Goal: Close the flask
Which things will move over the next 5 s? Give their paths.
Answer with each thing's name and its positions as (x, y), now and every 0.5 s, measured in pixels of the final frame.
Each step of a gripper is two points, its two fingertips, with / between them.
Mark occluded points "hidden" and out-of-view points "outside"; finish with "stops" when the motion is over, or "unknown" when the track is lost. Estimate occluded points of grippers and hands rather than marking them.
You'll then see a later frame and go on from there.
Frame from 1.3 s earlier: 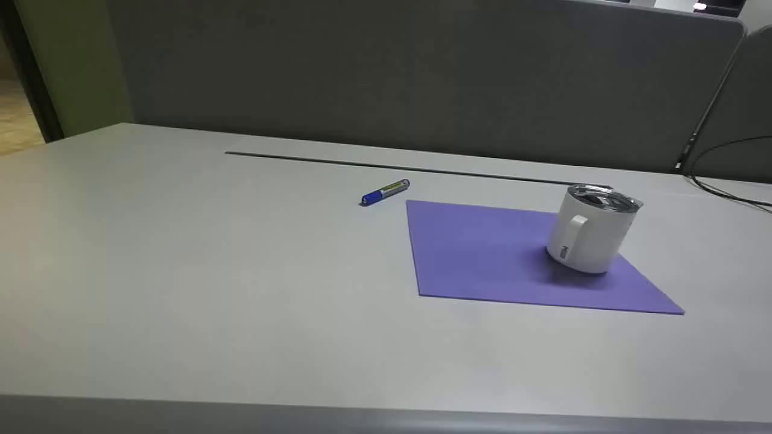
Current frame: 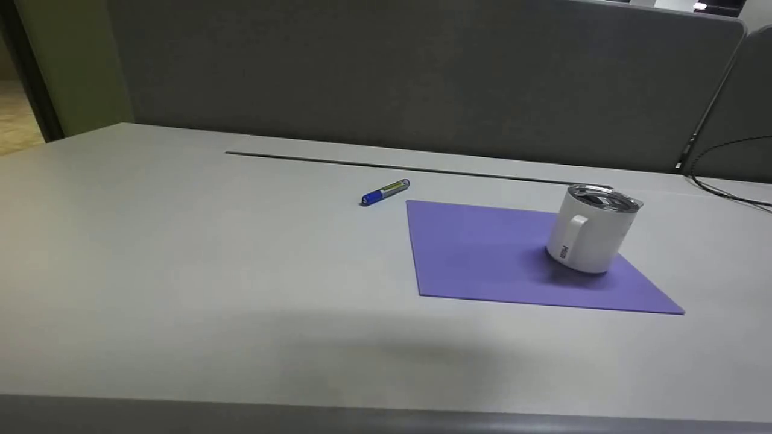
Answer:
black two-finger gripper: outside (609, 94)/(634, 94) (627, 115)/(639, 115) (617, 149)/(627, 149) (604, 178)/(611, 179) (591, 193)/(598, 194) (588, 198)/(595, 200) (595, 201)/(603, 202) (599, 202)/(606, 203) (602, 175)/(626, 177) (606, 137)/(652, 140)

